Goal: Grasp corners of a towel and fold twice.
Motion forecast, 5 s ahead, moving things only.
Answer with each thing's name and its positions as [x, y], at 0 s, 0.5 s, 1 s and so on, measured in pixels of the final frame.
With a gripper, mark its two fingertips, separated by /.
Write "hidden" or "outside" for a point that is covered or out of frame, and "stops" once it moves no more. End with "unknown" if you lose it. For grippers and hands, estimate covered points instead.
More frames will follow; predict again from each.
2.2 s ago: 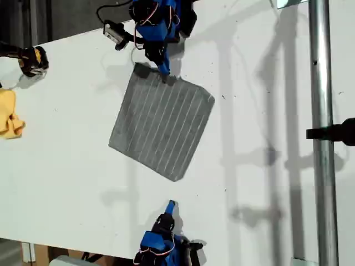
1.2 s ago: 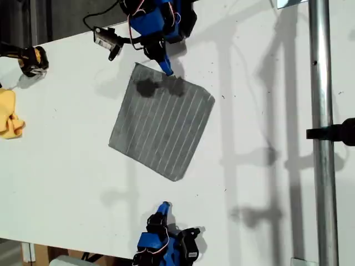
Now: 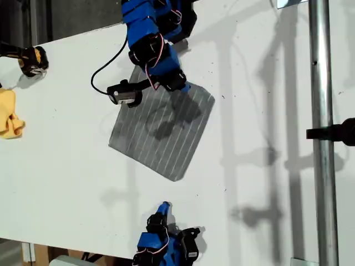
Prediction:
robot's left gripper: [167, 200]/[167, 200] [167, 200]/[167, 200] [167, 200]/[167, 200] [167, 200]/[167, 200] [167, 200]/[167, 200] [167, 200]/[167, 200] [164, 202]/[164, 202] [161, 193]/[161, 193] [163, 173]/[163, 173] [171, 166]/[169, 167] [174, 171]/[157, 174]
robot's right gripper: [183, 87]/[183, 88] [183, 84]/[192, 103] [193, 84]/[200, 102] [199, 88]/[207, 105] [199, 89]/[205, 106] [199, 91]/[201, 95] [200, 91]/[200, 91] stops

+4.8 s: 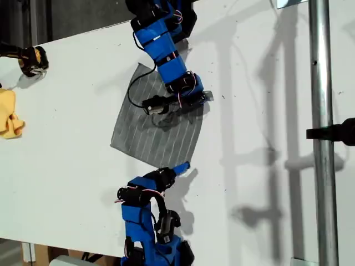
grey striped towel: [160, 120] [160, 120] [160, 120] [160, 120] [160, 121] [160, 123] [163, 126] [160, 126] [153, 121] [146, 117] [144, 115]
robot's left gripper: [174, 170]/[160, 173] [172, 172]/[157, 176] [176, 170]/[162, 175] [175, 170]/[163, 175] [175, 170]/[172, 172] [174, 173]/[174, 173] [175, 177]/[175, 177] [150, 169]/[150, 169] [135, 157]/[135, 157] [123, 151]/[123, 151] [121, 148]/[121, 149]
robot's right gripper: [200, 92]/[200, 92] [200, 92]/[200, 92] [199, 90]/[200, 91] [200, 90]/[200, 90] [200, 92]/[200, 92] [199, 95]/[199, 95] [202, 108]/[202, 108] [177, 96]/[177, 96] [158, 78]/[159, 79] [142, 69]/[142, 69] [140, 62]/[140, 62]

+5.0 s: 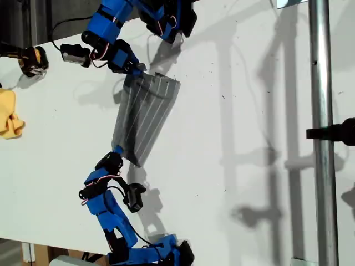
grey striped towel: [144, 115] [153, 117] [148, 116] [151, 119] [151, 121] [151, 122] [151, 123] stops
robot's left gripper: [121, 148]/[121, 149] [132, 155]/[131, 156] [125, 149]/[125, 149] [132, 147]/[132, 148] [146, 160]/[146, 160] [150, 163]/[149, 163] [148, 167]/[145, 169] [133, 166]/[124, 175] [124, 178]/[118, 187] [148, 195]/[147, 198] [156, 194]/[155, 196]
robot's right gripper: [140, 62]/[140, 62] [157, 65]/[157, 65] [142, 70]/[141, 70] [153, 89]/[153, 89] [173, 84]/[173, 85] [175, 77]/[175, 77] [173, 77]/[173, 84] [159, 69]/[156, 85] [162, 62]/[155, 73] [166, 62]/[159, 74] [173, 72]/[169, 87]

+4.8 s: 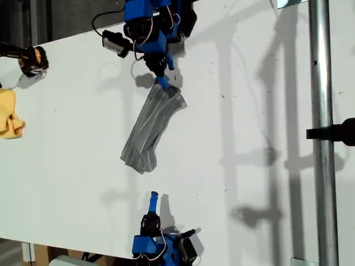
grey striped towel: [151, 125] [151, 125] [149, 127] [148, 127] [146, 118] [144, 103] [143, 104] [140, 111] [139, 113] [138, 116] [137, 116]
robot's right gripper: [171, 67]/[167, 82] [171, 77]/[168, 92] [166, 77]/[163, 93] [161, 80]/[159, 89] [159, 83]/[158, 83] [146, 62]/[146, 62] [143, 80]/[143, 80] [131, 106]/[131, 106] [135, 120]/[135, 120] [124, 127]/[123, 139] [112, 126]/[110, 140]

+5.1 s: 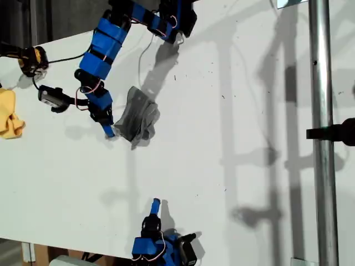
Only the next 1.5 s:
robot's left gripper: [157, 198]/[157, 199] [157, 198]/[157, 198] [160, 195]/[160, 195] [168, 197]/[168, 197]
robot's right gripper: [109, 123]/[107, 132] [135, 87]/[135, 87] [171, 69]/[171, 69] [173, 68]/[173, 69]

